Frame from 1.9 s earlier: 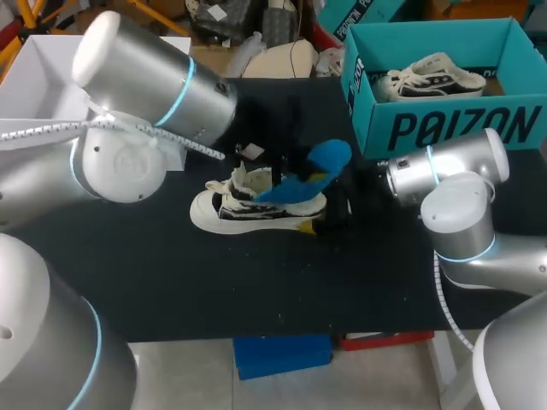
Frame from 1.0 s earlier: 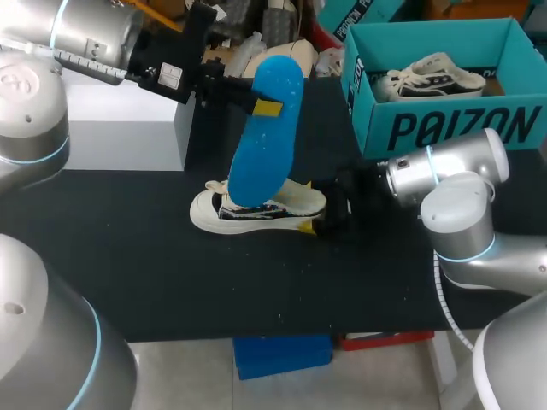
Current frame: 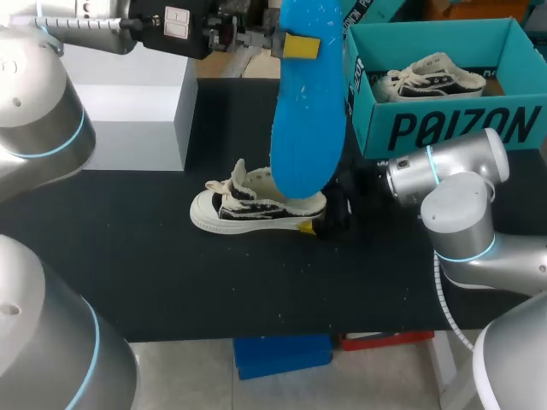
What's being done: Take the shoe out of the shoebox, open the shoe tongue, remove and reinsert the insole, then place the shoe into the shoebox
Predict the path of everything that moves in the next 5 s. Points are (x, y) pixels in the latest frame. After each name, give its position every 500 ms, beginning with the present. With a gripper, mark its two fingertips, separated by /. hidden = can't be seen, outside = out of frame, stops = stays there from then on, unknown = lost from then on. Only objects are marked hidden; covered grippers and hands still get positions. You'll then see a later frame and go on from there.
blue and white insole: (309, 96) (315, 73) stops
robot's left gripper: (318, 47)/(318, 48) (322, 15)/(321, 17) stops
robot's right gripper: (296, 227)/(297, 199) (296, 227)/(297, 199) (304, 228)/(306, 198) (314, 226)/(319, 196) (312, 219)/(314, 187) (305, 217)/(306, 185) (302, 217)/(300, 186) (299, 217)/(296, 186) (298, 214)/(293, 184) (307, 211)/(301, 180) (316, 215)/(311, 184)

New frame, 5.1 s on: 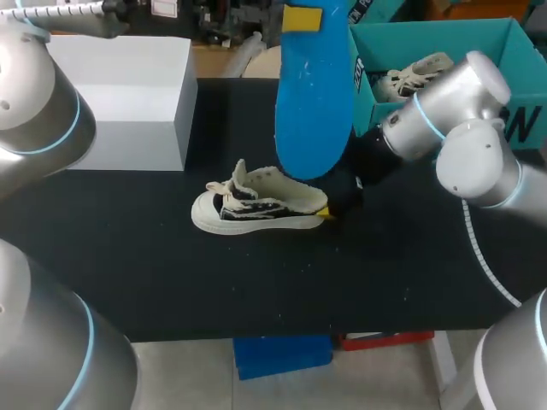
black and white canvas sneaker: (259, 203) (259, 203) (259, 203) (259, 203) (259, 203) (259, 203) (259, 203) (261, 203) (263, 202) (279, 180) (288, 173)
robot's right gripper: (317, 216)/(313, 185) (319, 217)/(315, 186) (320, 212)/(319, 183) (306, 198)/(307, 167) (283, 199)/(281, 166) (268, 203)/(266, 172) (263, 202)/(263, 182) (263, 192)/(263, 192) (269, 192)/(269, 192) (289, 170)/(289, 170) (301, 166)/(302, 166)

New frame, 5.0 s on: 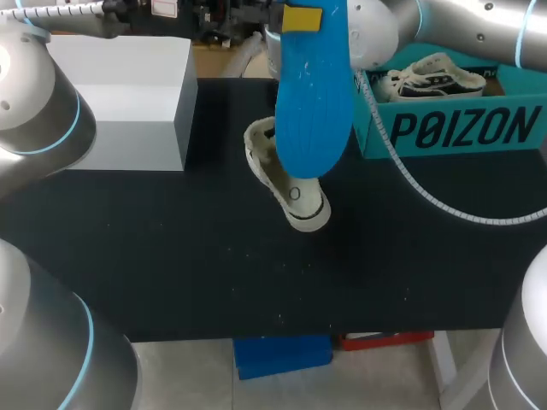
black and white canvas sneaker: (288, 173) (284, 179) (281, 185) (280, 189) stops
blue and white insole: (314, 75) (314, 75) (314, 75) (314, 75) (314, 75) (314, 75) (314, 75) (314, 75) (315, 75) (323, 84) (336, 115)
robot's left gripper: (320, 18)/(320, 19) (320, 18)/(320, 19) (320, 18)/(320, 19) (320, 18)/(320, 19) (320, 18)/(320, 19) (320, 18)/(320, 19) (320, 18)/(320, 19) (320, 18)/(320, 19) (320, 18)/(320, 19) (334, 38)/(334, 42) (350, 108)/(350, 114)
robot's right gripper: (301, 166)/(302, 166) (298, 175)/(299, 175) (297, 186)/(297, 186) (296, 189)/(297, 189) (279, 177)/(309, 182) (283, 165)/(320, 176) (287, 151)/(318, 170) (301, 133)/(320, 159) (308, 129)/(312, 157) stops

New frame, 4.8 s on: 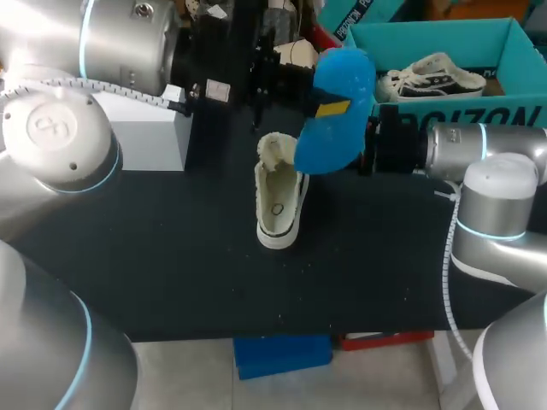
blue and white insole: (336, 112) (337, 120) (338, 170) (313, 218) (299, 234) (286, 243) (278, 240) (278, 217) (277, 195) (276, 185) (275, 183)
robot's left gripper: (348, 97)/(348, 102) (349, 110)/(349, 116) (348, 171)/(346, 178) (320, 238)/(318, 243) (313, 261)/(311, 266) (296, 285)/(295, 288) (280, 272)/(280, 274) (280, 242)/(280, 245) (283, 217)/(282, 219) (278, 212)/(278, 214) (278, 212)/(278, 214)
robot's right gripper: (310, 130)/(310, 157) (310, 130)/(310, 157) (310, 130)/(310, 157) (310, 130)/(310, 157) (310, 130)/(310, 157) (310, 130)/(310, 157) (310, 130)/(309, 157) (310, 130)/(310, 157) (310, 130)/(309, 157) (310, 130)/(309, 157) (311, 143)/(309, 172)

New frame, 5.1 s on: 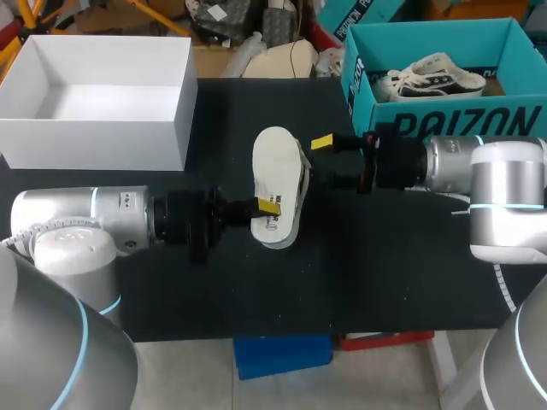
robot's left gripper: (278, 212)/(278, 214) (278, 212)/(278, 214) (278, 212)/(278, 214) (279, 212)/(278, 215) (258, 198)/(251, 212) (255, 174)/(230, 198) (273, 167)/(235, 186) (291, 180)/(247, 194) (300, 191)/(249, 197) (304, 191)/(252, 191) (304, 148)/(255, 149)
robot's right gripper: (310, 147)/(309, 177) (294, 149)/(296, 170) (279, 158)/(281, 171) (279, 164)/(279, 166) stops

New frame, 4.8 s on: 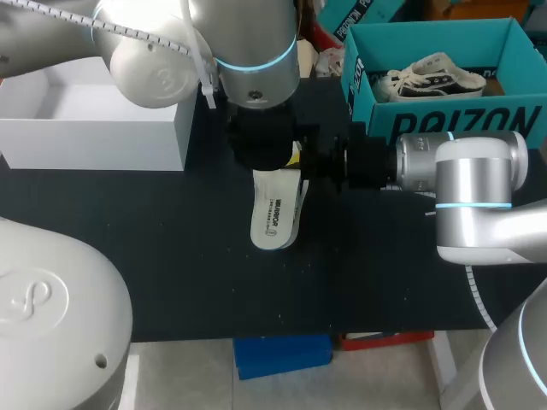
robot's left gripper: (306, 168)/(256, 169) (302, 125)/(256, 126) (311, 109)/(266, 110) (310, 129)/(262, 129) (311, 177)/(260, 176) (292, 190)/(242, 193) (268, 189)/(228, 201) (258, 185)/(228, 205) (252, 183)/(237, 209) (262, 178)/(262, 200) (282, 184)/(282, 194)

